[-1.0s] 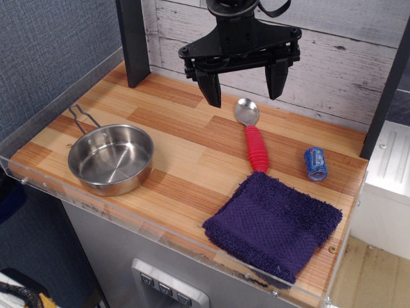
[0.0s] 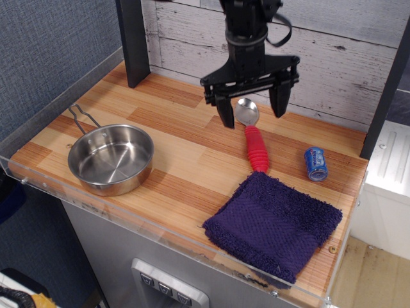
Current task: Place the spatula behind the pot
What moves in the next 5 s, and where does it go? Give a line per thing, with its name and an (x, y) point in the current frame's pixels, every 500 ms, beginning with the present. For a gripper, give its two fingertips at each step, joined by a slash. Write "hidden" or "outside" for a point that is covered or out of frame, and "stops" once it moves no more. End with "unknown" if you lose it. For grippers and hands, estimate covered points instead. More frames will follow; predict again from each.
red-handled metal spoon: (253, 135) (253, 135) (253, 135) (250, 135) (249, 129) (207, 112) (165, 94) (143, 101) (130, 111) stops
black robot gripper: (231, 128)/(279, 117) (227, 146)/(272, 138) (234, 152)/(266, 147) (239, 150)/(262, 145) (239, 141)/(261, 135) (199, 124)/(219, 116) (160, 108)/(177, 96) (141, 114)/(156, 103) (129, 124)/(143, 112) (128, 126)/(152, 107) (126, 129)/(159, 113)

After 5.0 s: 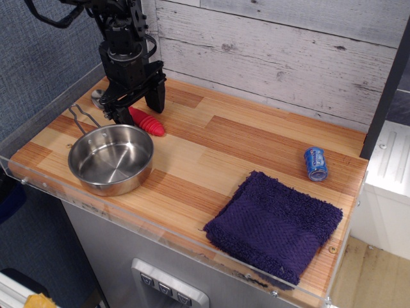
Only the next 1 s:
black robot gripper: (126, 129)/(159, 113) (124, 99)/(158, 78) (122, 77)/(157, 53)

